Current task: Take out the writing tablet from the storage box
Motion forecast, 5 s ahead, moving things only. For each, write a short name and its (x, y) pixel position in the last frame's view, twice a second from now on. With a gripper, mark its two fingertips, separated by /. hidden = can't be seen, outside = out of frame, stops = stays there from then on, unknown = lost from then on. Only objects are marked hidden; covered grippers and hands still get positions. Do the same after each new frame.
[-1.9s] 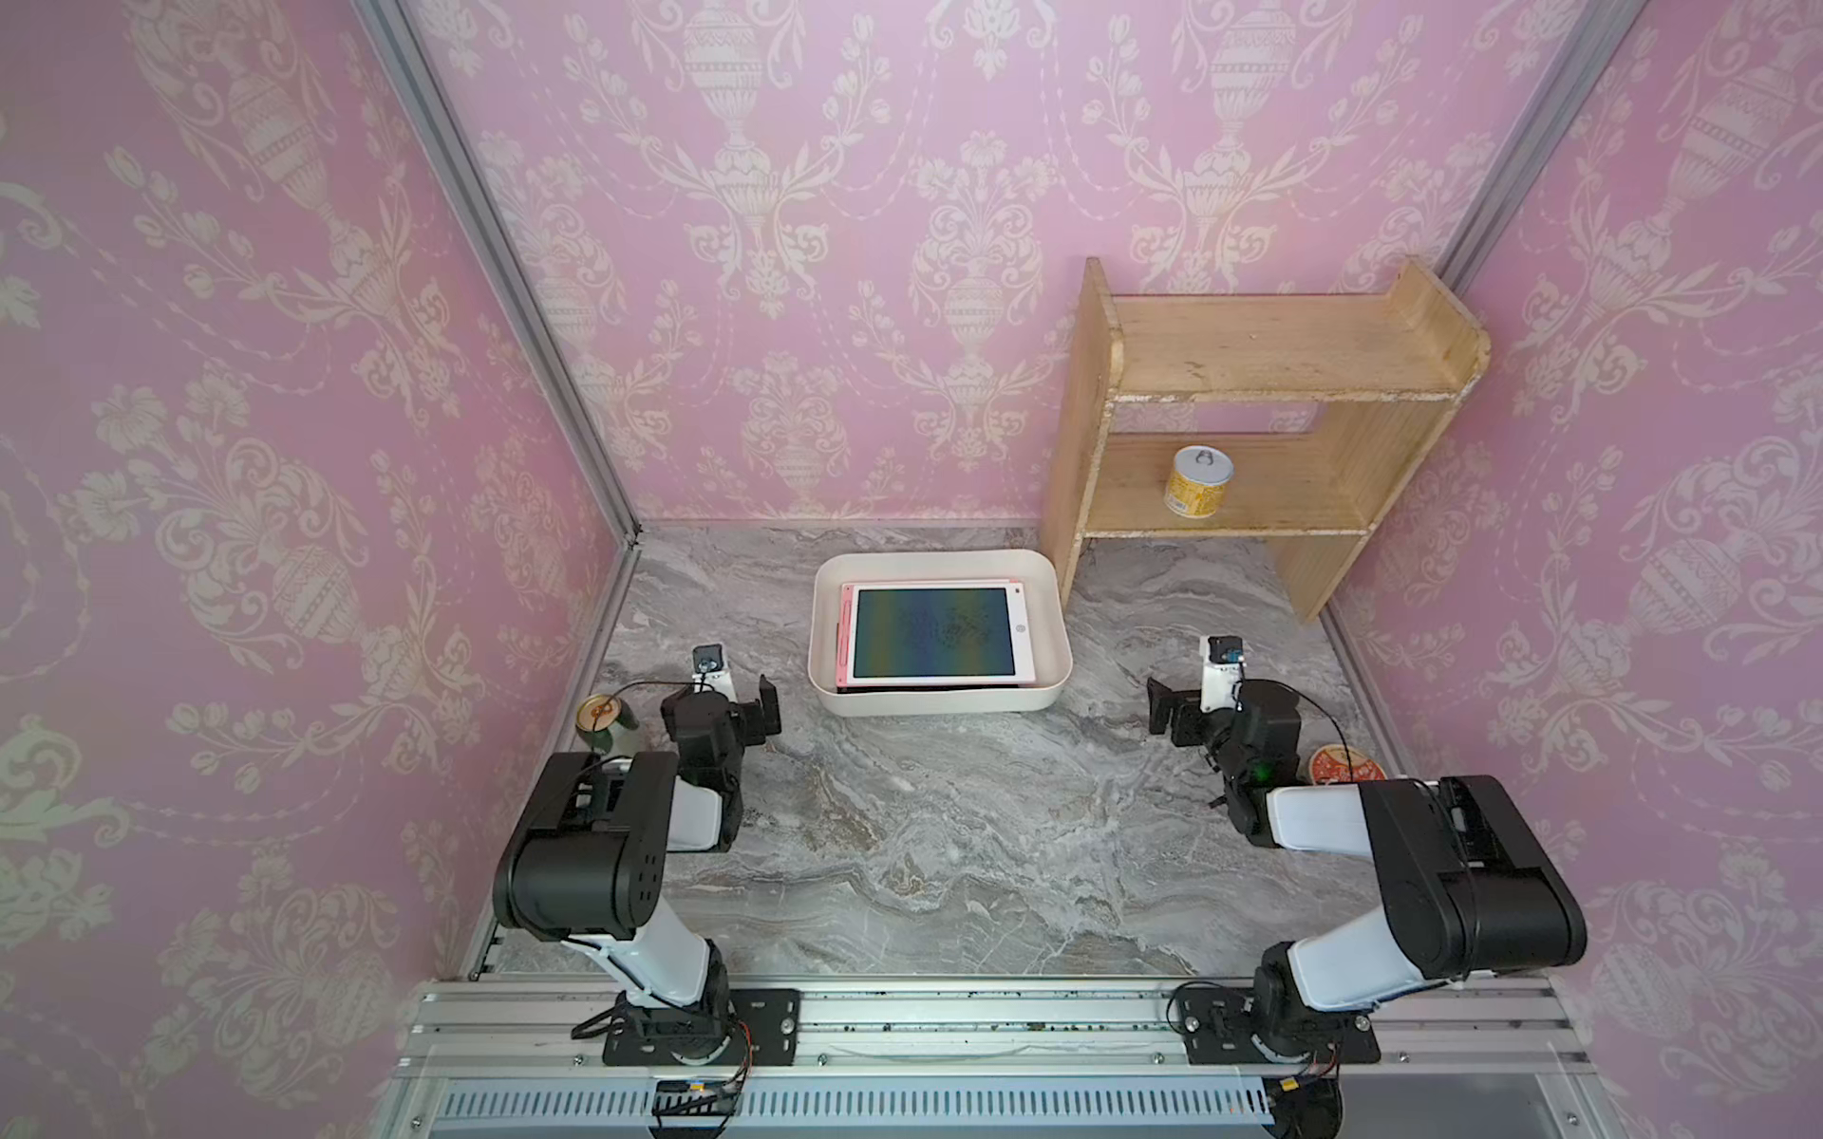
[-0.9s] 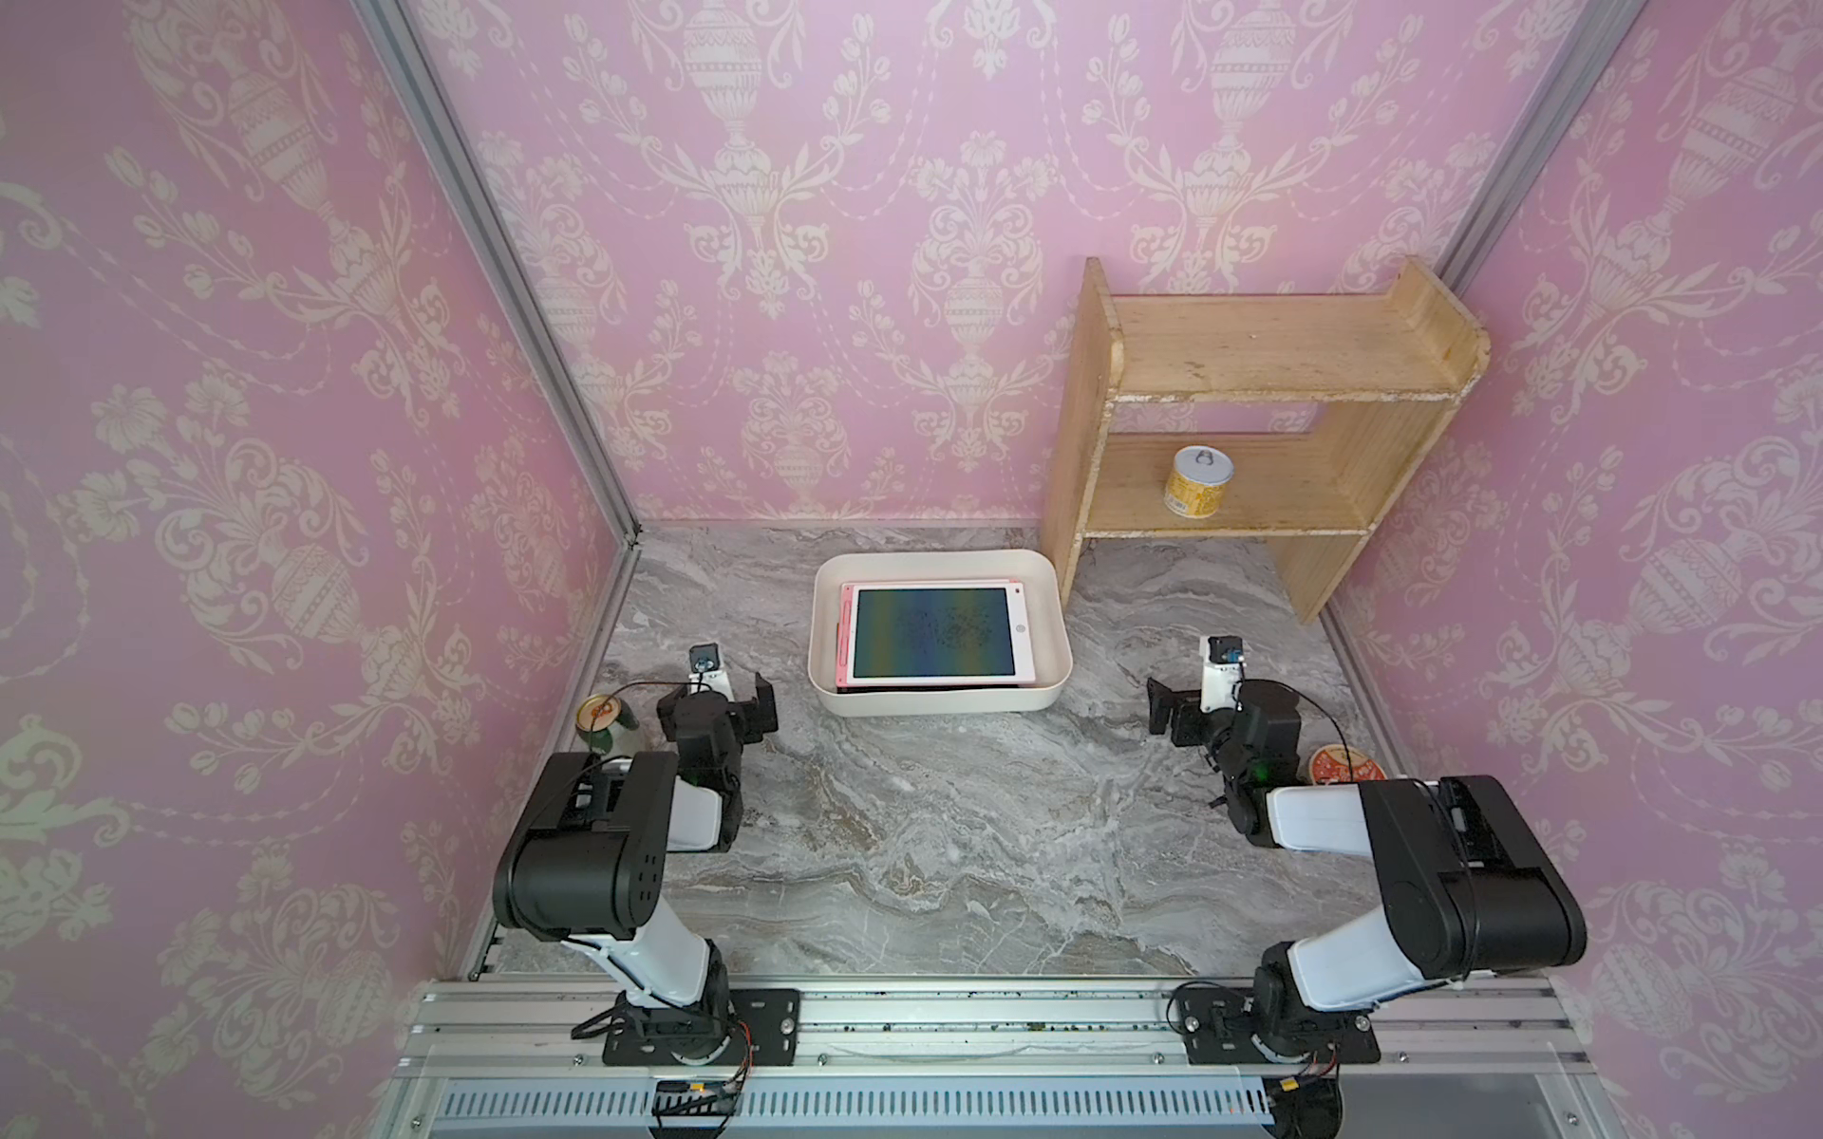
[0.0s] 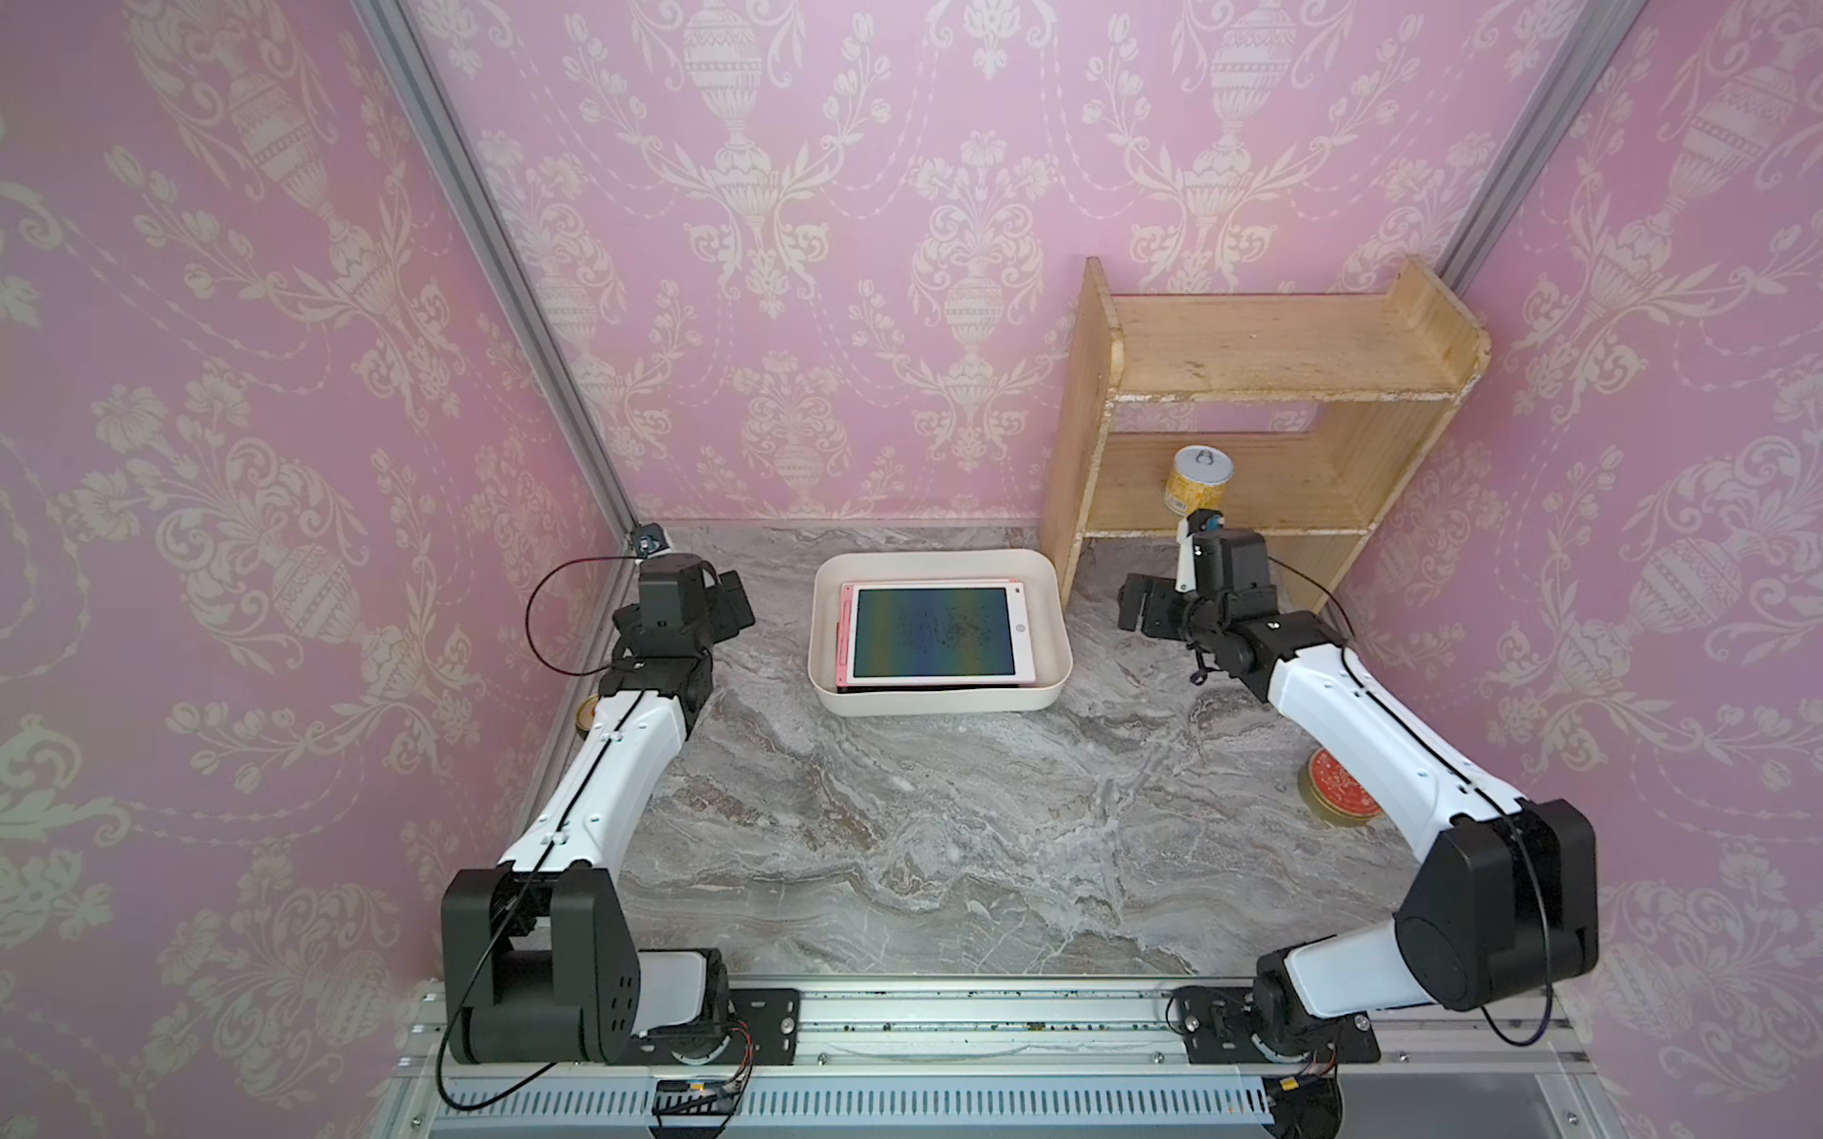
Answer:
robot's left gripper: (652, 611)/(726, 585) (674, 629)/(745, 604) (721, 611)/(791, 593) (768, 606)/(836, 594) (812, 616)/(877, 600) (828, 640)/(890, 620) (829, 644)/(892, 628) (836, 650)/(896, 637) (857, 650)/(914, 634) (864, 648)/(920, 627) (865, 630)/(922, 608)
robot's right gripper: (1118, 595)/(1188, 603) (1057, 625)/(1104, 625) (1058, 647)/(1080, 646) (1061, 640)/(1069, 640) stops

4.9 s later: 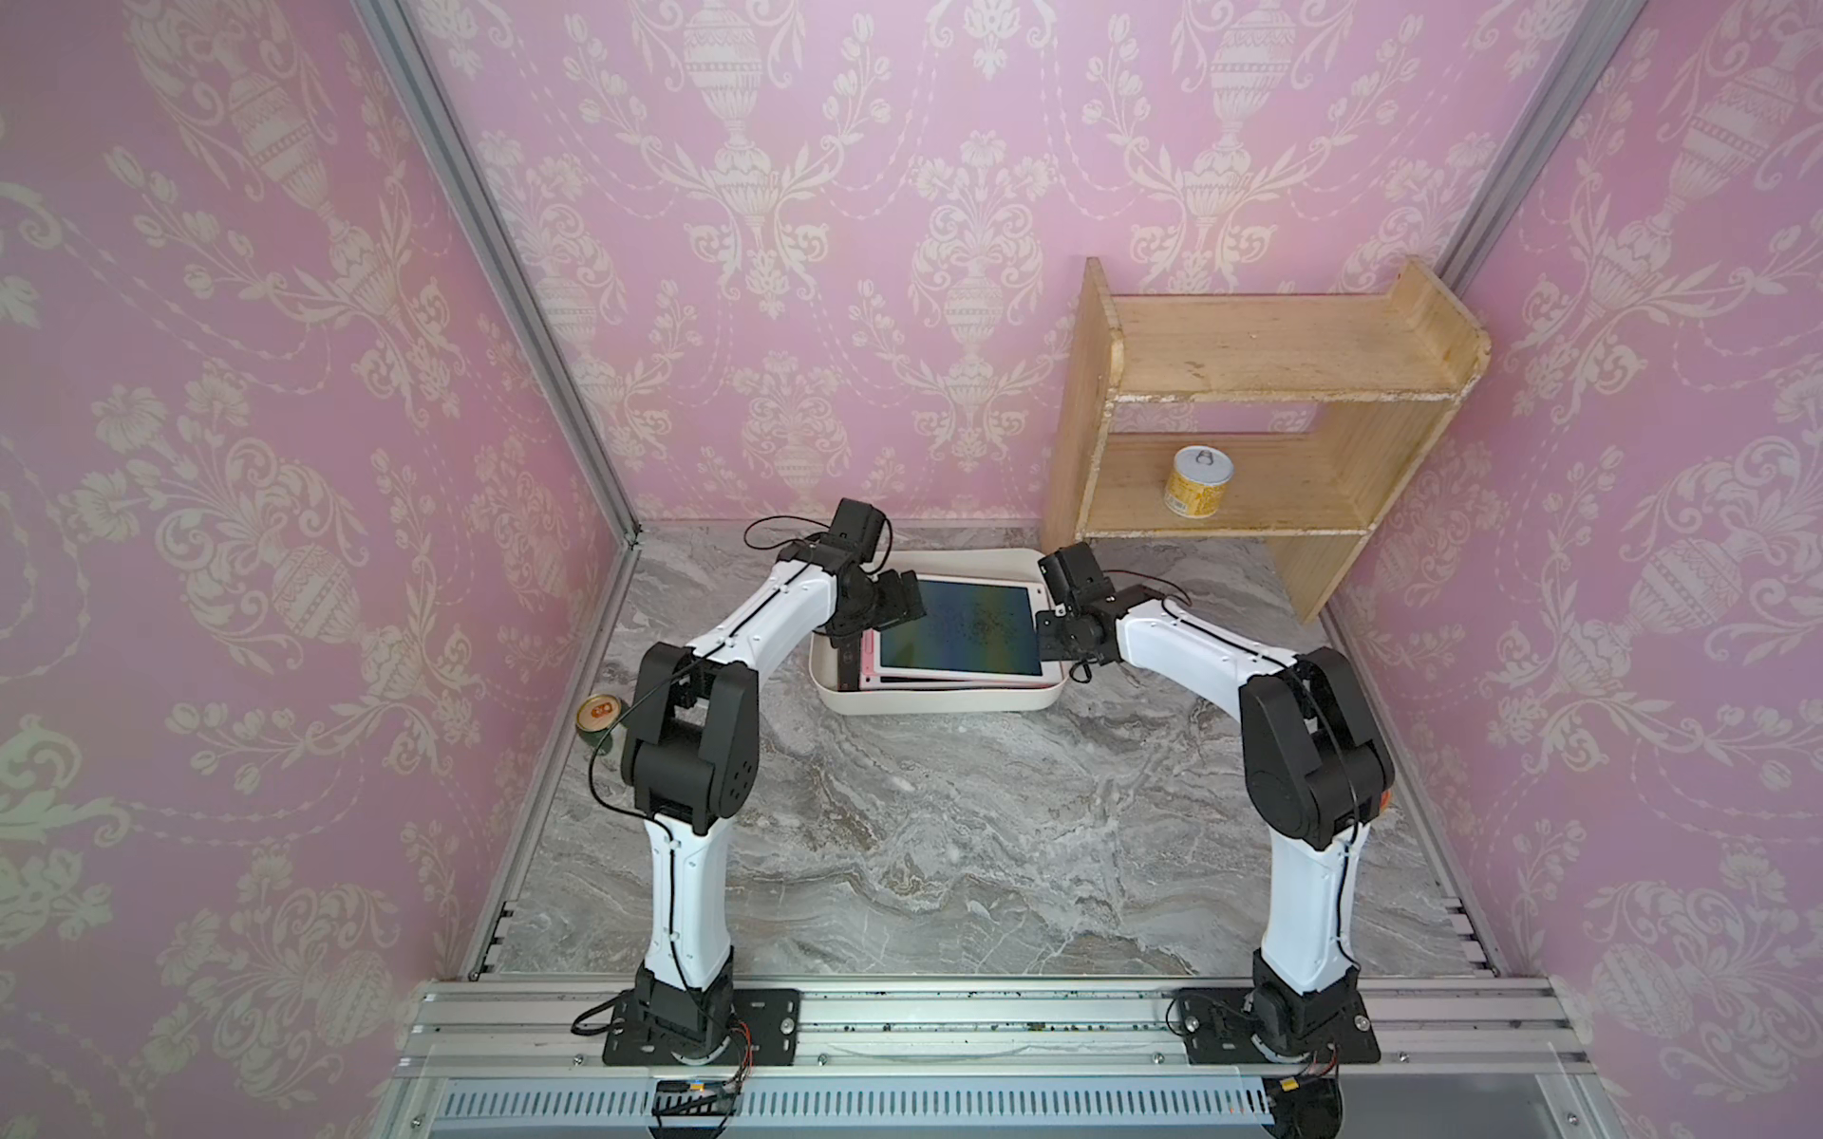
pink writing tablet with colorful screen: (960, 626) (965, 618) (969, 610) (971, 605) (971, 602) (971, 601) (966, 597) (951, 583) (909, 567) (838, 559) (755, 545)
robot's left gripper: (865, 632)/(922, 610) (870, 614)/(921, 592) (902, 599)/(945, 577) (895, 594)/(931, 576) (898, 591)/(921, 580) (907, 587)/(915, 583) (916, 578)/(920, 575) (898, 564)/(902, 561) (850, 562)/(853, 559) (783, 565)/(785, 561) (719, 563)/(721, 559)

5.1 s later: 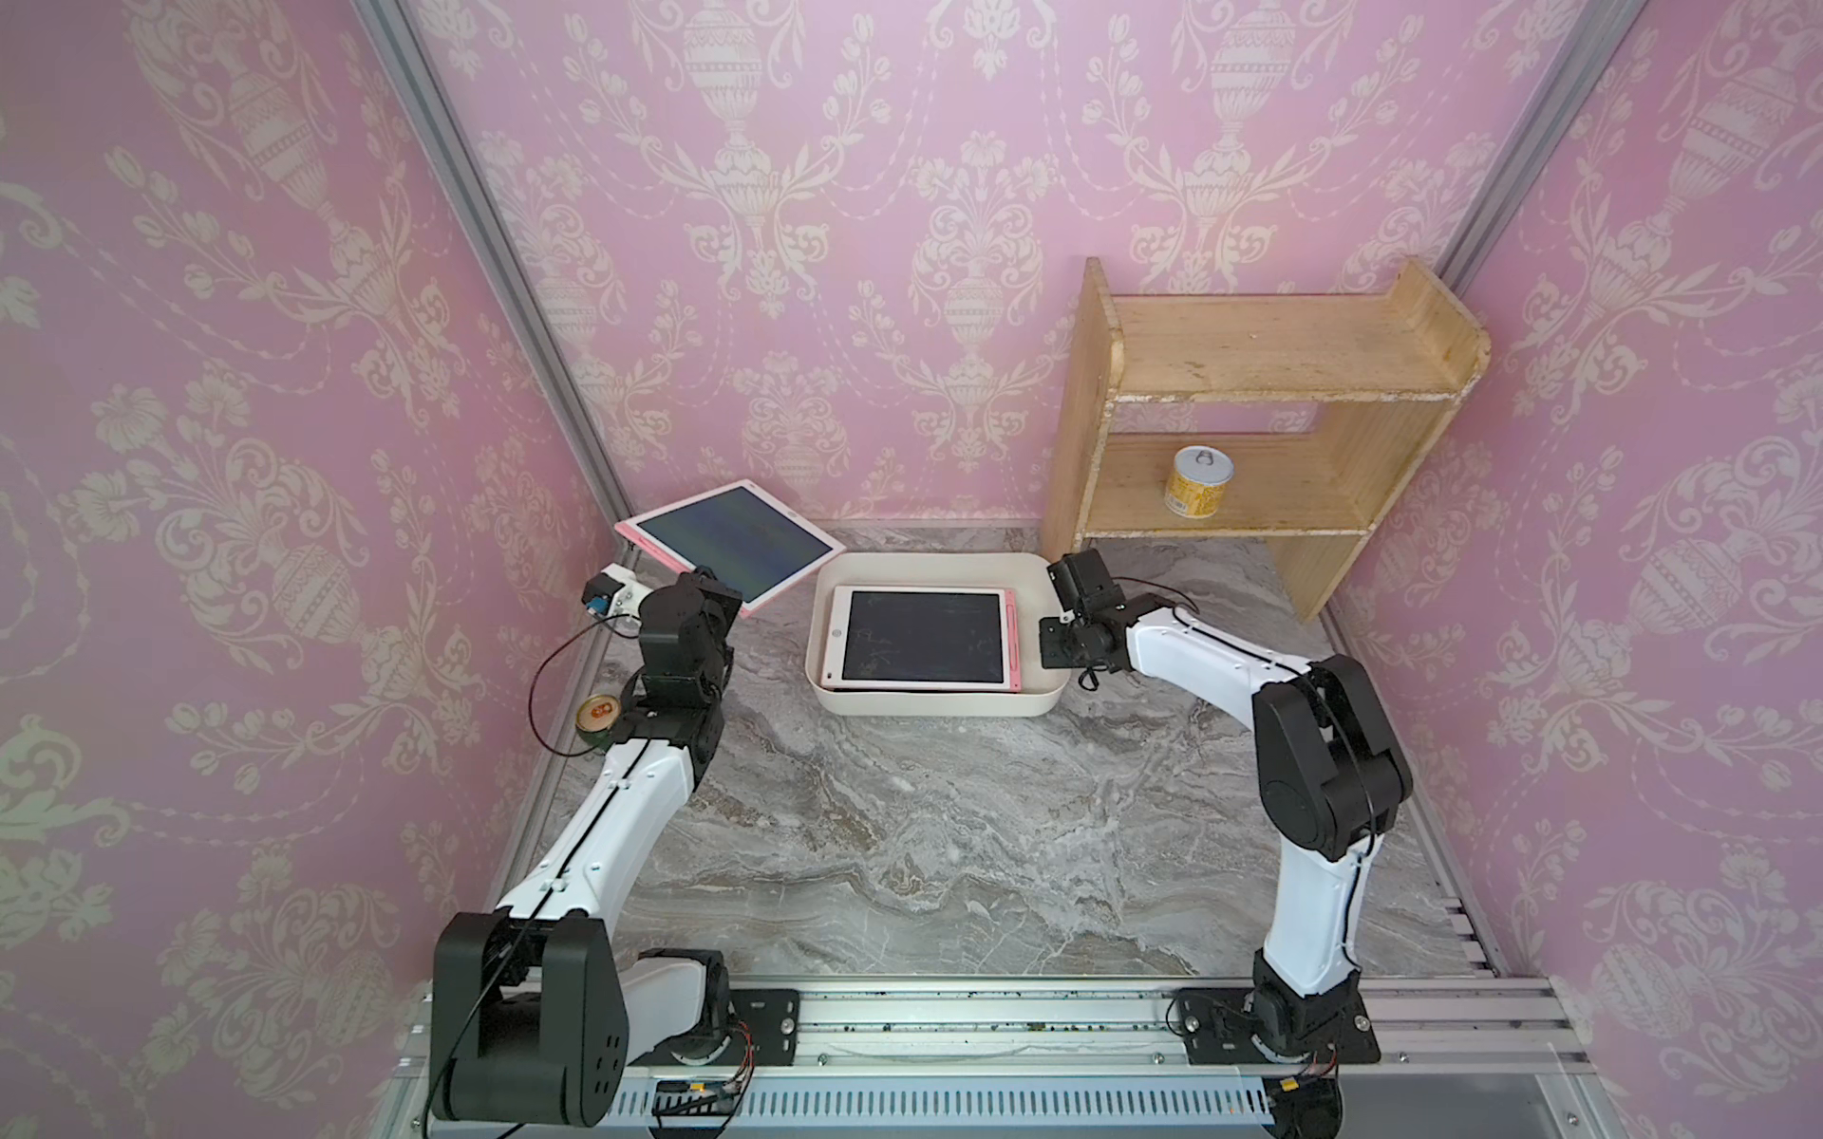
pink writing tablet with colorful screen: (732, 541) (678, 559) (684, 570) (688, 575) (695, 579) (706, 591) (715, 598) (719, 602) (725, 606) stops
robot's left gripper: (703, 574)/(705, 569) (667, 593)/(669, 587) (677, 599)/(679, 594) (686, 608)/(687, 603) (688, 611)/(690, 606) (699, 622)/(704, 608) (704, 636)/(711, 611) (706, 651)/(716, 614) (711, 669)/(724, 627) (718, 677)/(732, 633) (728, 670)/(745, 624)

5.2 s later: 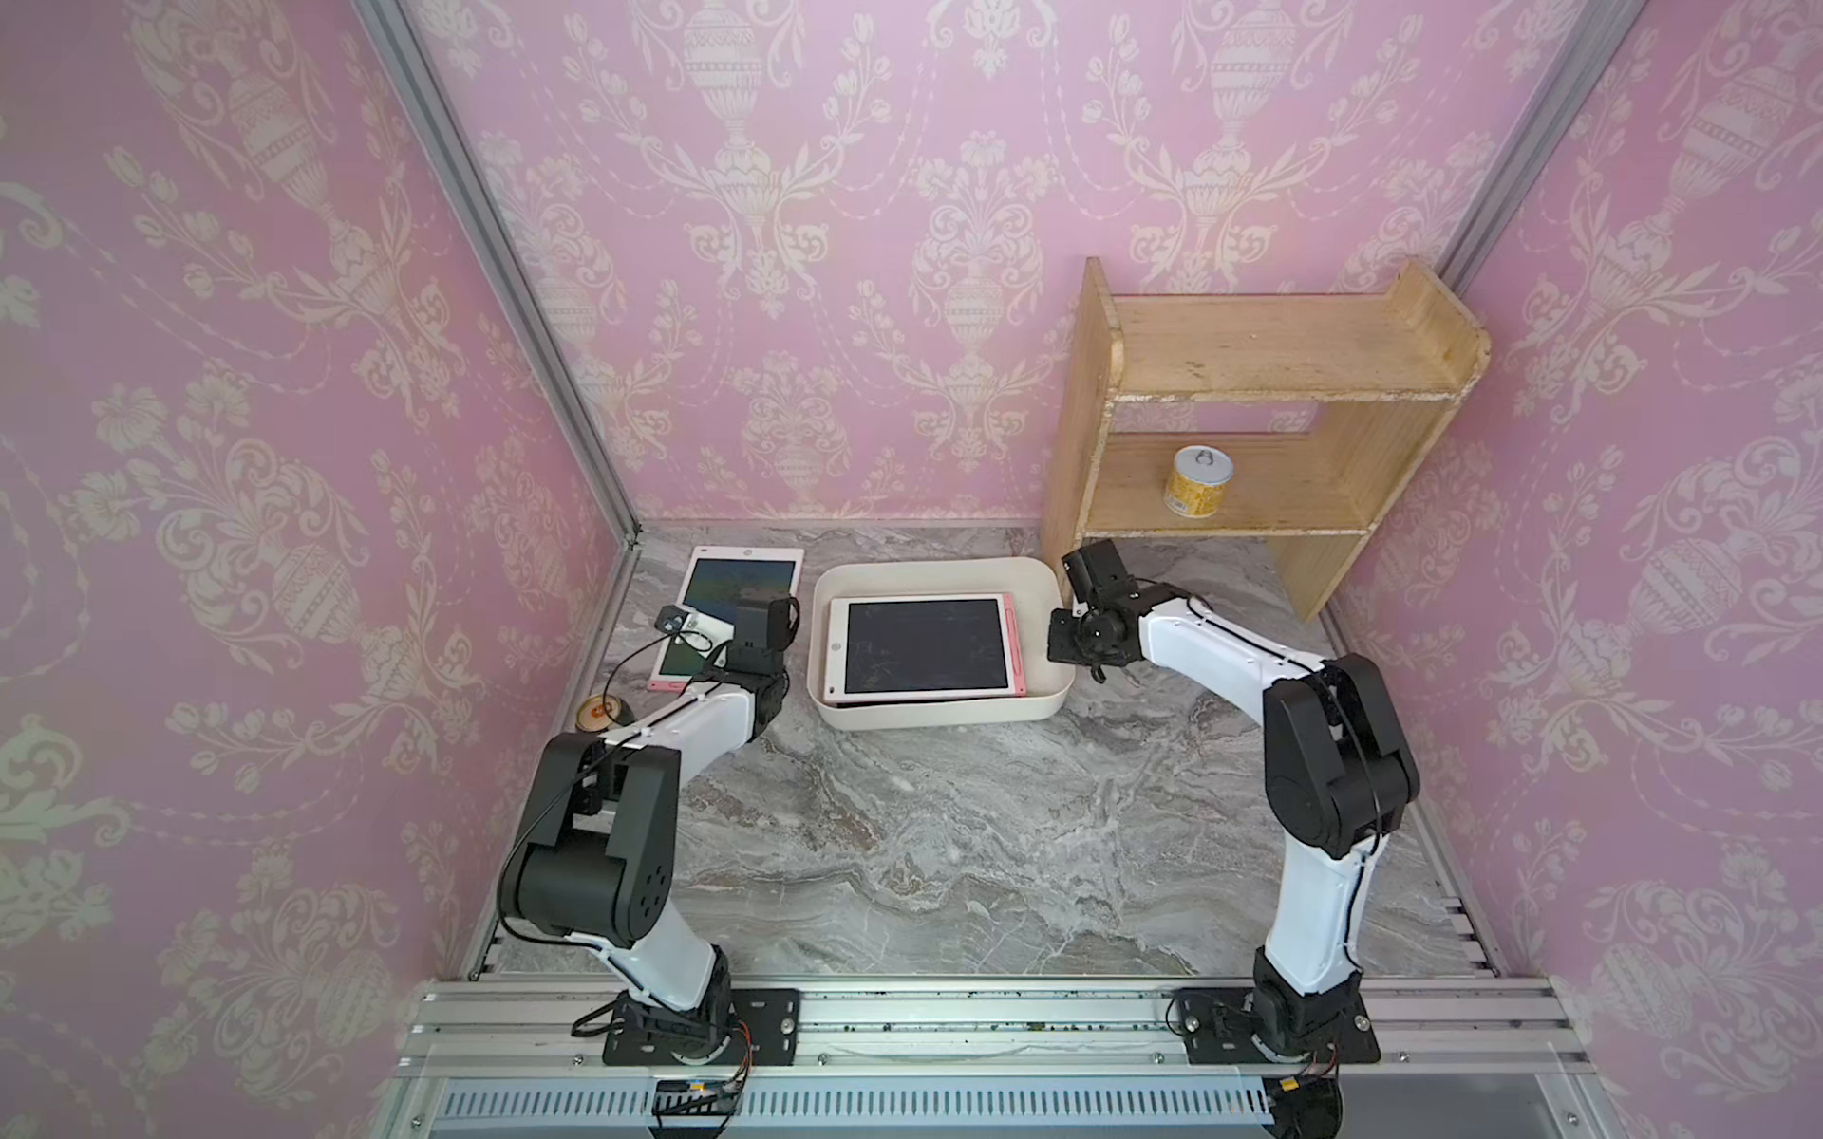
robot's left gripper: (729, 654)/(752, 609) (753, 616)/(802, 592) (780, 654)/(829, 646) (797, 658)/(827, 656) (809, 658)/(821, 657) stops
robot's right gripper: (1067, 646)/(1069, 647) (1048, 624)/(1098, 629) (977, 610)/(1036, 612) (979, 644)/(1035, 644) (978, 654)/(1031, 654) (971, 655)/(1021, 656) (954, 644)/(999, 648) (970, 643)/(1020, 647) (976, 653)/(1026, 655) (968, 654)/(1015, 658) (964, 644)/(1009, 648)

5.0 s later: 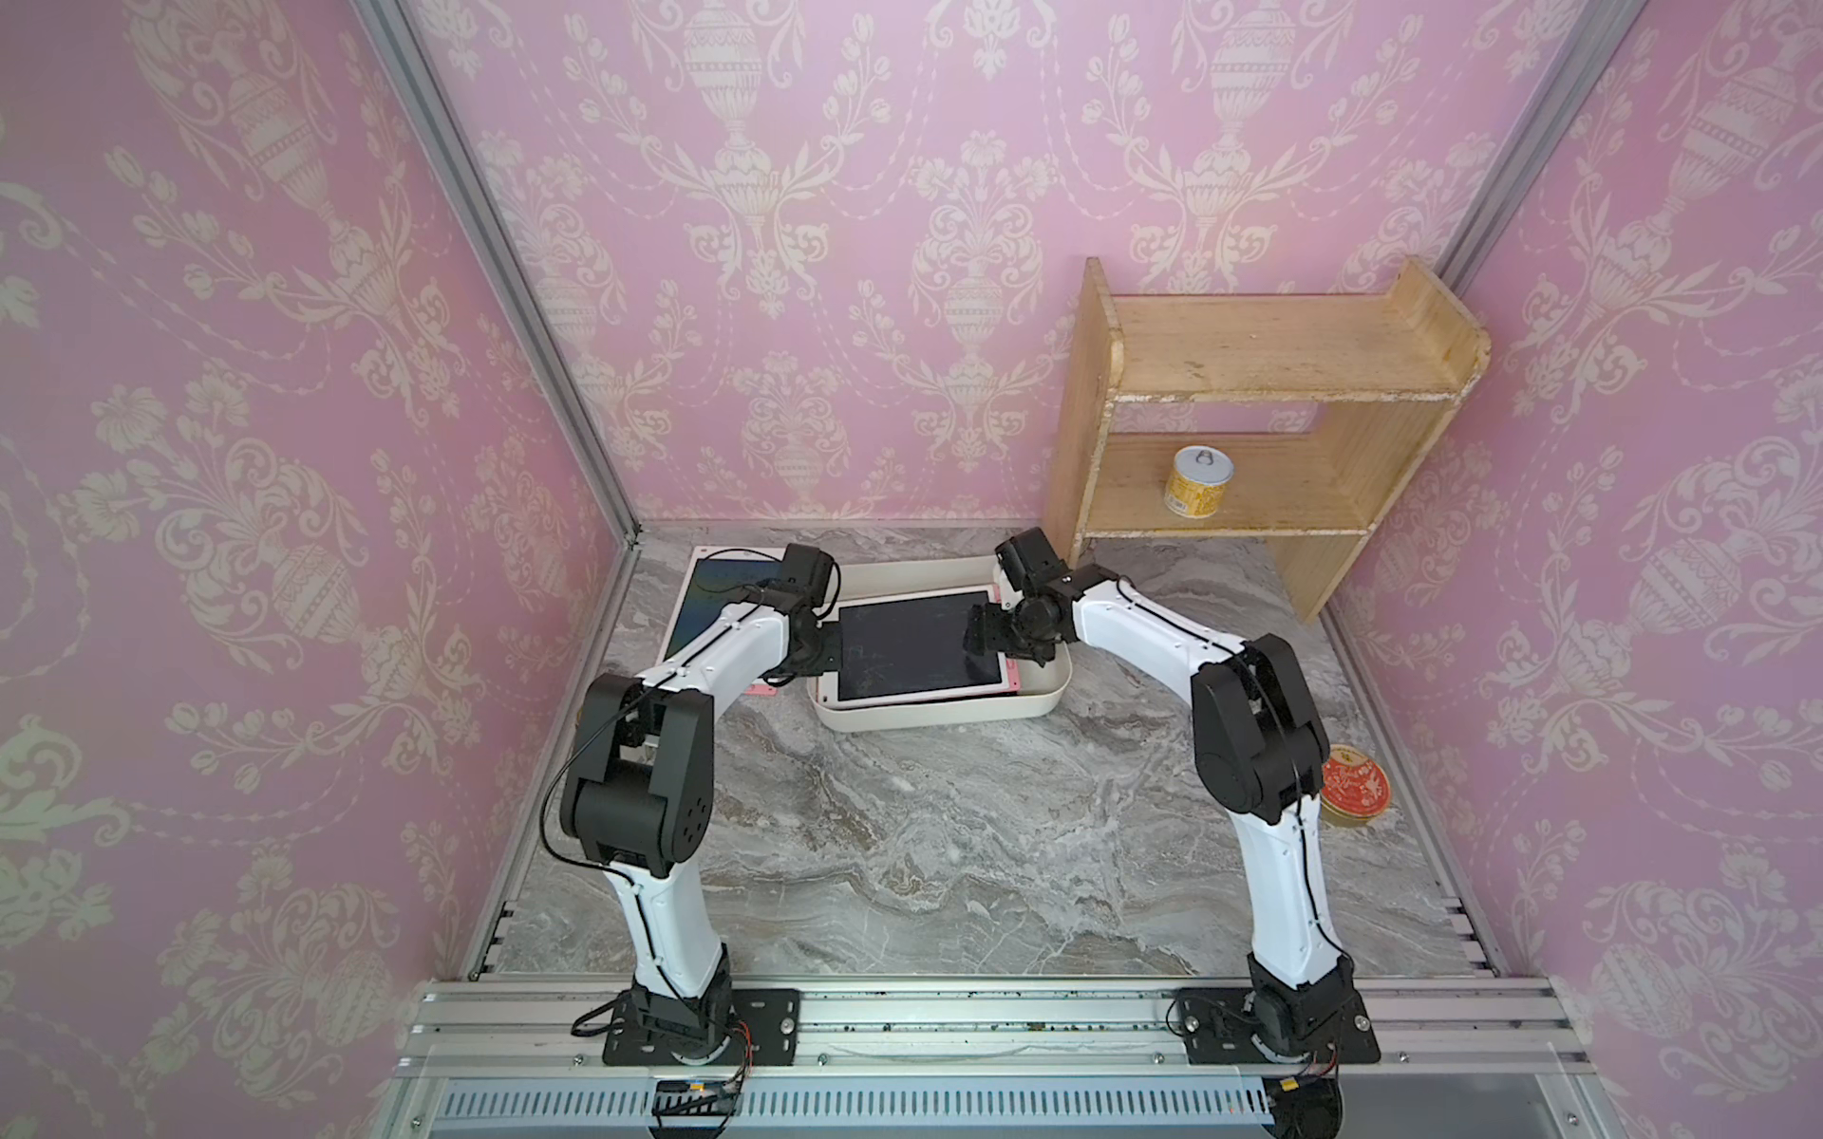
pink writing tablet with black screen: (920, 646) (914, 636) (911, 628) (910, 623) (904, 619) (897, 615) (897, 615) (911, 615) (931, 611) (959, 606) (1068, 635)
robot's right gripper: (964, 644)/(1009, 648) (960, 619)/(1000, 625) (955, 608)/(979, 616) (955, 600)/(973, 608) (953, 602)/(964, 607) (945, 602)/(947, 603) (945, 602)/(947, 603) (956, 600)/(958, 601) (970, 594)/(972, 596) (1014, 601)/(1015, 603) (1127, 647)/(1128, 650)

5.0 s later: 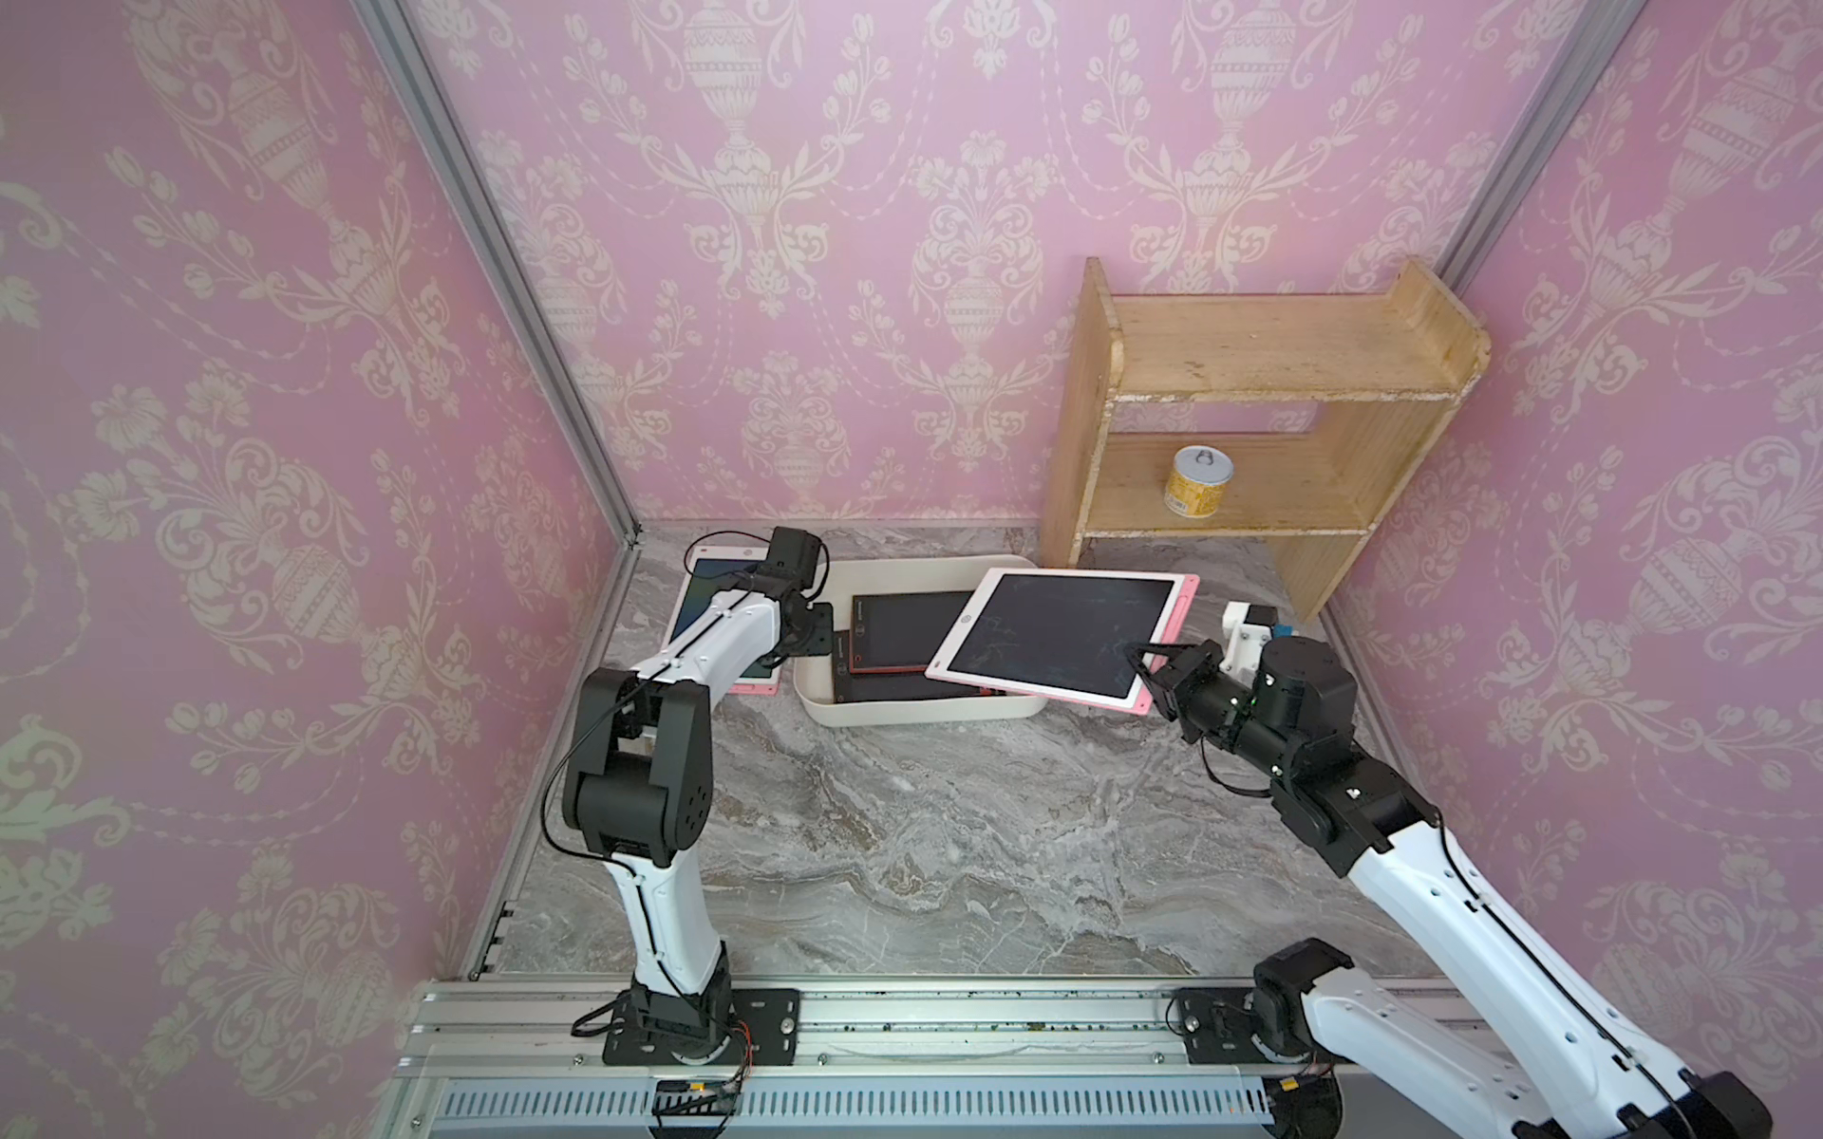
pink writing tablet with black screen: (1068, 635) (1154, 695) (1183, 689) (1213, 683) (1235, 675) (1230, 662) (1228, 660) (1227, 666) (1216, 669) stops
robot's right gripper: (1127, 647)/(1128, 650) (1212, 714)/(1212, 717) (1258, 732)/(1258, 736) (1270, 710)/(1270, 714) (1267, 688)/(1267, 691) (1261, 678)/(1262, 681) (1253, 681)/(1253, 684) (1248, 684)/(1248, 687) (1241, 697)/(1242, 711) (1244, 705)/(1245, 719) (1240, 712)/(1239, 722)

